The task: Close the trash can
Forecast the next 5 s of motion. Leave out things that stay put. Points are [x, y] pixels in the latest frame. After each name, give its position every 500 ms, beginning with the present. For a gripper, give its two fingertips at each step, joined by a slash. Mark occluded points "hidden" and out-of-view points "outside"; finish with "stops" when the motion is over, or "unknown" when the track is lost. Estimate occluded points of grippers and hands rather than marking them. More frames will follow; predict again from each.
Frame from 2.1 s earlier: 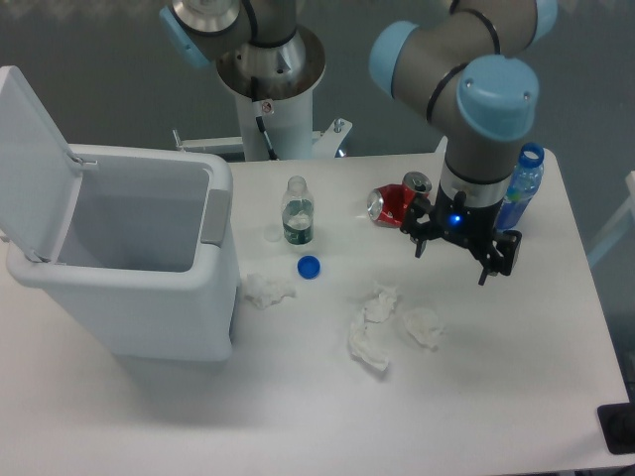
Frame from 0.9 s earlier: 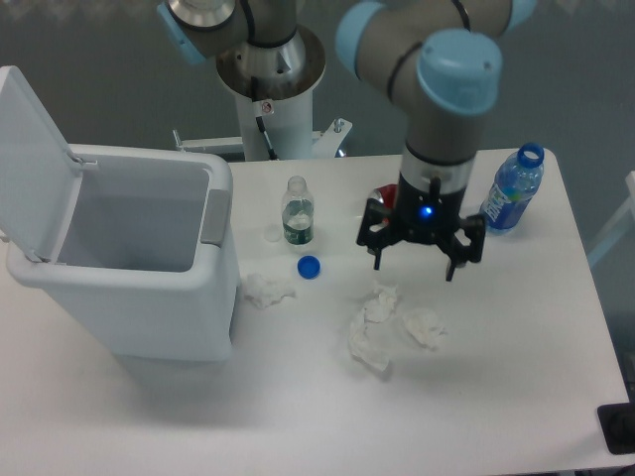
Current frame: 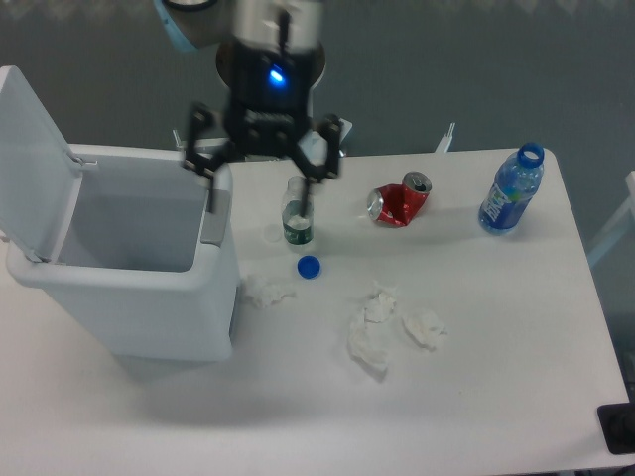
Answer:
white trash can lid: [29, 167] [29, 167] [29, 167] [29, 167] [29, 167] [29, 167] [29, 167] [31, 167] [39, 167] [52, 170] [66, 174]
gripper: [288, 211]/[203, 205] [152, 158]/[56, 135] [75, 122]/outside [47, 112]/outside [48, 128]/outside [52, 134]/outside [66, 138]/outside [78, 133]/outside [100, 124]/[13, 105] [138, 130]/[50, 116] [162, 141]/[76, 130]

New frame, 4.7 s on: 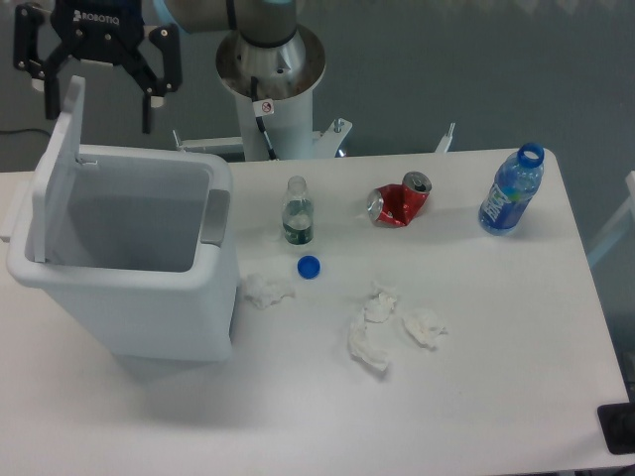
white trash can lid: [57, 171] [70, 176] [83, 182] [94, 188] [103, 196] [109, 202] [112, 206] [115, 209] stops
gripper: [147, 132]/[59, 119] [170, 145]/[85, 135] [194, 154]/[109, 146] [210, 170]/[128, 163] [232, 185]/[151, 180] [244, 199]/[167, 195] [248, 205]/[173, 201] [248, 208]/[174, 204] [251, 218]/[178, 214] [258, 218]/[186, 216] [263, 221]/[191, 219]

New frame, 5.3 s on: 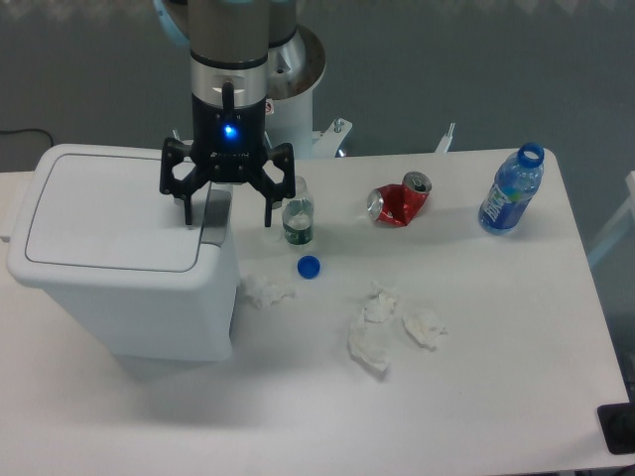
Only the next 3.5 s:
gripper: [263, 223]/[192, 220] [264, 222]/[192, 220] [263, 223]/[192, 221] [264, 225]/[193, 223] [278, 213]/[204, 213] [386, 226]/[316, 224] [468, 292]/[404, 278] [522, 282]/[468, 255]

